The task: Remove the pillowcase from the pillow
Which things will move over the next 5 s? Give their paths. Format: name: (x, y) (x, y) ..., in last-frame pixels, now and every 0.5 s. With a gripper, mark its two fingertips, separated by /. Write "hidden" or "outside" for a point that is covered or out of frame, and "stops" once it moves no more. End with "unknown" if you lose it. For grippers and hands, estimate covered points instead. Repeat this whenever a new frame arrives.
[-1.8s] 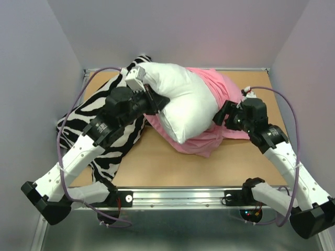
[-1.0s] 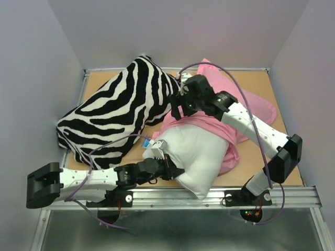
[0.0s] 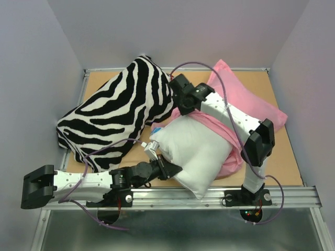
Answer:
white pillow: (203, 146) (207, 144) (199, 132) (190, 117) (181, 102) (175, 96) (166, 91) (167, 88) (165, 89) stops
pink pillowcase: (231, 115) (241, 129) (237, 132) (225, 130) (214, 128) (210, 126) (203, 125) (204, 119) (204, 124) (207, 127) (207, 127)
robot's left gripper: (181, 169)/(181, 169) (183, 166)/(183, 166) (153, 130)/(154, 130) (142, 93)/(143, 93) (144, 83)/(144, 83) (144, 77)/(144, 77) (123, 59)/(123, 59) (124, 56)/(124, 56) (129, 59)/(132, 57) (124, 52)/(142, 47) (118, 94)/(133, 86)
robot's right gripper: (186, 110)/(186, 110) (224, 93)/(224, 93) (225, 88)/(225, 88) (219, 74)/(231, 78) (203, 100)/(218, 103) (189, 121)/(196, 122) (203, 122)/(203, 122) (218, 115)/(218, 115) (192, 130)/(192, 130) (180, 131)/(180, 131) (180, 128)/(180, 128)

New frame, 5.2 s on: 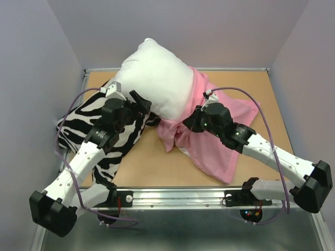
white pillow: (166, 92) (166, 92) (166, 92) (168, 92) (166, 92) (153, 93) (150, 95) (155, 98) (156, 99) (163, 94) (168, 90)
pink pillowcase: (207, 127) (208, 128) (208, 128) (204, 127) (200, 128) (197, 133) (198, 135) (206, 136) (203, 137) (194, 135) (189, 132)
robot's left gripper: (136, 108)/(150, 102) (151, 109)/(164, 103) (156, 108)/(168, 100) (166, 89)/(166, 89) (153, 79)/(153, 79) (139, 106)/(139, 106) (138, 110)/(138, 110) (140, 116)/(140, 116) (138, 112)/(138, 112) (145, 85)/(145, 85) (155, 77)/(155, 77)
robot's right gripper: (182, 123)/(182, 123) (183, 121)/(183, 121) (183, 122)/(183, 122) (188, 123)/(189, 123) (199, 125)/(199, 125) (191, 123)/(205, 123) (185, 91)/(196, 93) (217, 96)/(217, 97) (210, 91)/(223, 97) (189, 133)/(203, 131) (185, 152)/(200, 147)

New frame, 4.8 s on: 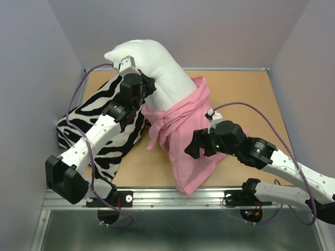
white pillow: (167, 92) (168, 87) (151, 78) (132, 69) (134, 71) (141, 73) (147, 75) (157, 73) (159, 73) (160, 71) (157, 65)
pink pillowcase: (189, 134) (188, 130) (181, 121) (172, 112) (189, 109) (210, 114) (221, 121) (242, 117) (249, 122) (253, 125) (260, 132)
robot's left gripper: (152, 79)/(152, 79) (157, 73)/(157, 73) (147, 61)/(147, 61) (105, 36)/(105, 36) (104, 38)/(104, 38) (109, 40)/(109, 40) (114, 43)/(114, 43) (119, 40)/(119, 40) (121, 38)/(121, 38) (124, 38)/(124, 38) (118, 34)/(118, 34)
robot's right gripper: (185, 149)/(199, 145) (196, 151)/(198, 150) (204, 141)/(204, 141) (220, 147)/(220, 147) (252, 129)/(252, 129) (297, 128)/(297, 128) (305, 129)/(305, 129) outside outside outside outside

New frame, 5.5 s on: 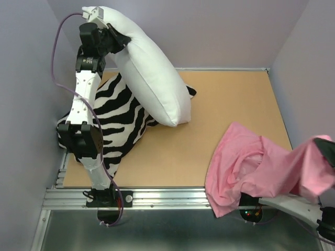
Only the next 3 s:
white pillow: (147, 69) (177, 85) (192, 114) (193, 123) (193, 119) (190, 120) (185, 123)
pink pillowcase: (262, 168) (238, 162) (241, 158) (242, 159) (242, 161) stops
robot's left gripper: (130, 38)/(130, 38) (171, 59)/(171, 59) (185, 83)/(185, 83) (173, 93)/(173, 93) (174, 85)/(178, 86) (165, 80)/(178, 83) (143, 103)/(156, 105)
robot's right gripper: (314, 136)/(314, 136) (216, 113)/(216, 113) (248, 93)/(248, 93) (256, 111)/(256, 111) (234, 105)/(247, 115) (231, 93)/(246, 101) (213, 102)/(230, 106)

